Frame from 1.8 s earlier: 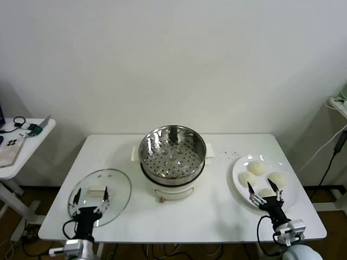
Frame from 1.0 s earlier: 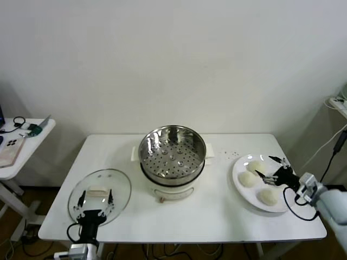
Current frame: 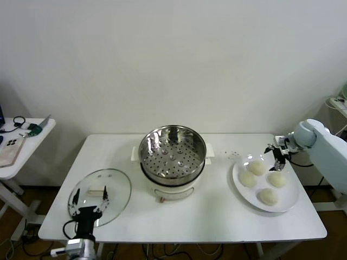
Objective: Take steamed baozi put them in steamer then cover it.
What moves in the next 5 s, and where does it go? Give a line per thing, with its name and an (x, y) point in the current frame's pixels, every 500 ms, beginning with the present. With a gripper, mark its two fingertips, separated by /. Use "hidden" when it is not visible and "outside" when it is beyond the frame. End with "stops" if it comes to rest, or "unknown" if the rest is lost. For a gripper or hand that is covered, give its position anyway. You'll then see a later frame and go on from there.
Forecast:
white baozi: (257, 167) (257, 167) (257, 167) (257, 167) (253, 152) (236, 123) (196, 123) (175, 140) (174, 147) stops
robot's left gripper: (78, 192)/(103, 188) (74, 190)/(99, 186) (73, 190)/(98, 186) (72, 191)/(97, 186) (68, 192)/(94, 187) (69, 194)/(94, 189) (72, 193)/(97, 188) (69, 191)/(95, 186) stops
robot's right gripper: (264, 155)/(268, 172) (258, 160)/(262, 176) (255, 161)/(260, 178) (255, 162)/(259, 176) (252, 146)/(258, 160) (220, 115)/(232, 128) (179, 127)/(196, 134) (166, 142)/(183, 145) (165, 147)/(182, 150) (167, 143)/(186, 146) (184, 120)/(200, 133)

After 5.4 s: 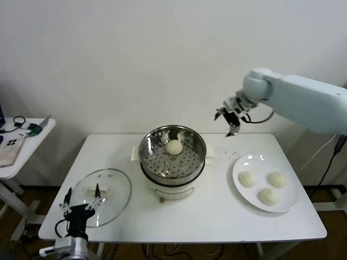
white baozi: (247, 179) (247, 179) (247, 179) (247, 179) (242, 167) (232, 147) (223, 127) (198, 129) (169, 146) (162, 157) (161, 159)
robot's left gripper: (69, 191)/(95, 186) (70, 191)/(96, 186) (68, 193)/(94, 189) (67, 194)/(93, 189) (67, 194)/(93, 189) (68, 194)/(94, 189) (74, 191)/(99, 187) (80, 185)/(106, 183) (85, 182)/(111, 182) stops
robot's right gripper: (225, 127)/(233, 145) (247, 158)/(252, 177) (249, 169)/(252, 187) (245, 172)/(248, 189) (245, 173)/(247, 187) (245, 157)/(247, 171) (226, 119)/(226, 133) (188, 122)/(188, 137) (164, 145)/(165, 160) (160, 154)/(162, 169) (159, 153)/(161, 169)

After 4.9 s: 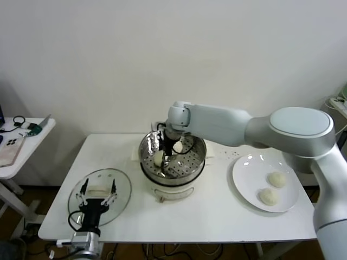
white baozi: (268, 197) (268, 197) (268, 197) (268, 197) (268, 197) (268, 197) (268, 196) (267, 191) (259, 171) (233, 137) (197, 141)
robot's left gripper: (86, 182)/(111, 182) (86, 181)/(111, 181) (84, 182)/(110, 181) (80, 183)/(106, 183) (77, 186)/(103, 185) (77, 188)/(103, 186) (77, 188)/(103, 187) (78, 188)/(104, 187) (78, 187)/(104, 186) stops
robot's right gripper: (159, 154)/(161, 169) (160, 149)/(163, 167) (197, 136)/(204, 154) (244, 156)/(253, 176) (264, 182)/(274, 202) (267, 186)/(275, 206) (264, 189)/(272, 208) (263, 189)/(270, 204) (254, 164)/(264, 178) (223, 131)/(239, 142) (182, 143)/(200, 148)

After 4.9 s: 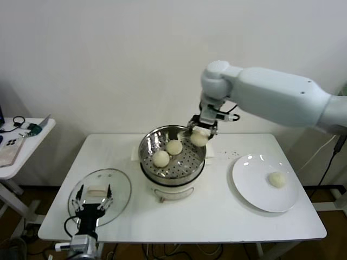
white baozi: (199, 138) (189, 151) (179, 165) (176, 170) stops
robot's left gripper: (82, 188)/(107, 187) (81, 186)/(106, 186) (79, 188)/(105, 188) (79, 189)/(104, 188) (78, 188)/(104, 188) (77, 186)/(103, 185) (76, 185)/(102, 183) (76, 186)/(102, 185) stops
robot's right gripper: (188, 139)/(207, 144) (167, 163)/(186, 164) (166, 175)/(184, 175) (164, 173)/(185, 174) (170, 157)/(192, 160) (214, 127)/(230, 141) (259, 148)/(269, 165) (276, 166)/(283, 183) (275, 171)/(281, 188) (274, 173)/(280, 189) (274, 173)/(278, 187)

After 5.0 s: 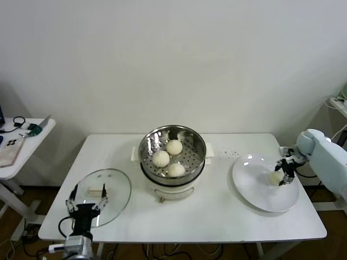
white baozi: (278, 178) (249, 149) (221, 120) (208, 134) (196, 147) (188, 156) stops
robot's left gripper: (75, 188)/(101, 186) (80, 185)/(106, 184) (82, 183)/(107, 183) (83, 182)/(109, 183) (83, 182)/(109, 182) (83, 183)/(108, 183) (83, 182)/(109, 183) (84, 181)/(110, 181) (85, 180)/(110, 180) (82, 177)/(109, 179) (78, 170)/(100, 180)
robot's right gripper: (274, 173)/(278, 187) (261, 146)/(263, 160) (222, 116)/(222, 131) (196, 130)/(196, 145) (188, 148)/(190, 162) (188, 151)/(190, 165) (188, 149)/(190, 166) (185, 137)/(187, 155) (187, 116)/(183, 135) (215, 101)/(201, 117) (247, 117)/(229, 125)

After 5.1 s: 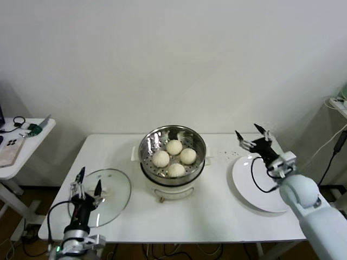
glass lid with white handle: (100, 197) (100, 197) (100, 197) (100, 197) (100, 197) (99, 198) (90, 193) (80, 179) (91, 163) (122, 152) (153, 144)
robot's left gripper: (80, 170)/(99, 181) (86, 176)/(94, 189) (93, 183)/(98, 196) (92, 179)/(96, 192) (93, 173)/(97, 186) (96, 179)/(98, 184) (93, 178)/(94, 180) (75, 167)/(76, 168) (75, 146)/(76, 147) (110, 133)/(111, 135) (149, 127)/(149, 128)
robot's right gripper: (254, 123)/(235, 129) (278, 153)/(257, 156) (282, 161)/(261, 164) (282, 164)/(261, 166) (281, 166)/(260, 168) (280, 165)/(259, 168) (280, 163)/(259, 165) (279, 160)/(258, 163) (274, 158)/(253, 161) (270, 158)/(250, 161) (277, 161)/(257, 164)

